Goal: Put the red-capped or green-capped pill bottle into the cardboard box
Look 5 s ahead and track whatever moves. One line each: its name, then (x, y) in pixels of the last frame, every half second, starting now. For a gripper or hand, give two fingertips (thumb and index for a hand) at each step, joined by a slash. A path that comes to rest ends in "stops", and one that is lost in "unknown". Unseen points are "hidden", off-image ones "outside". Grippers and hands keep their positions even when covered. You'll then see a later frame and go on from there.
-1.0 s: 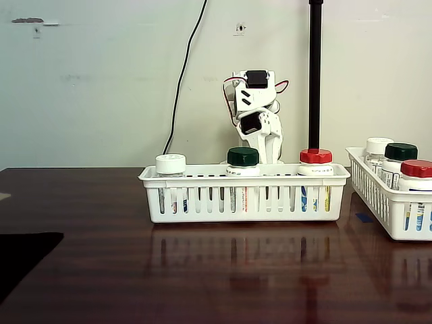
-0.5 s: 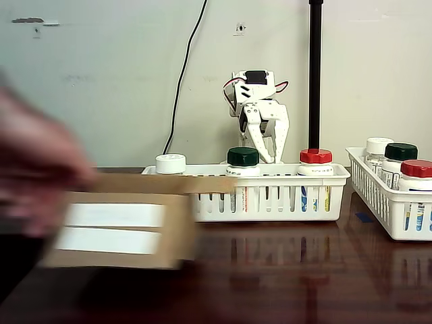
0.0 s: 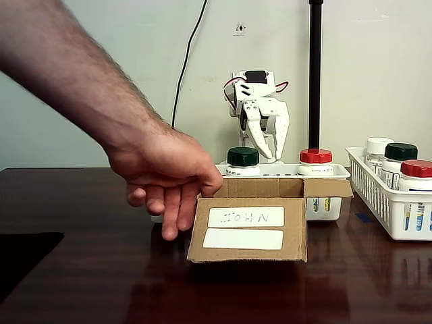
red-capped pill bottle: (315, 183) (315, 183) (315, 183) (315, 183) (315, 183) (315, 183) (302, 184) (269, 186) (236, 188) (220, 201) (218, 204)
green-capped pill bottle: (398, 178) (398, 178) (398, 178) (398, 178) (398, 178) (398, 178) (398, 175) (398, 169) (398, 163) (380, 118) (312, 107)
white robot gripper: (270, 158)/(278, 159) (272, 150)/(280, 151) (306, 80)/(315, 82) (326, 76)/(367, 80) (363, 101)/(404, 103) (382, 138)/(420, 140) (391, 146)/(423, 149) (401, 145)/(424, 148) (411, 145)/(426, 148) (395, 99)/(413, 106) (310, 87)/(343, 96)
human hand: (207, 195)/(184, 227) outside outside outside outside (208, 124)/(209, 131) (291, 163)/(303, 147) (258, 168)/(275, 149) (225, 173)/(247, 151) (120, 142)/(147, 134) outside

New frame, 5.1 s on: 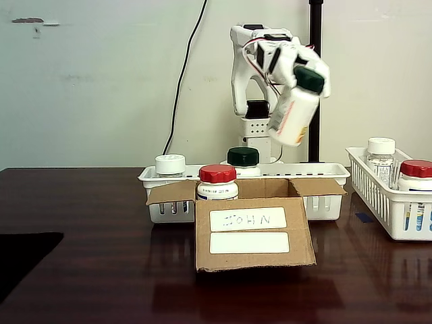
open cardboard box labeled JOHN: (248, 225) (248, 225) (253, 225) (254, 225) (249, 221) (243, 216) hidden hidden hidden hidden hidden
green-capped pill bottle: (296, 107) (277, 169) (278, 185) (266, 199) (260, 194) (257, 187) hidden hidden hidden hidden hidden
white robot gripper: (290, 86)/(326, 96) (267, 159)/(306, 166) (268, 178)/(307, 183) (243, 135)/(296, 148) (252, 109)/(283, 118) (268, 100)/(275, 103) (273, 125)/(282, 126) (279, 149)/(290, 150) (284, 170)/(296, 169) (290, 174)/(296, 172) (289, 174)/(295, 172)
human hand: outside outside outside (144, 157)/(142, 200) (171, 174)/(165, 213) (199, 191)/(188, 225) outside outside outside outside outside

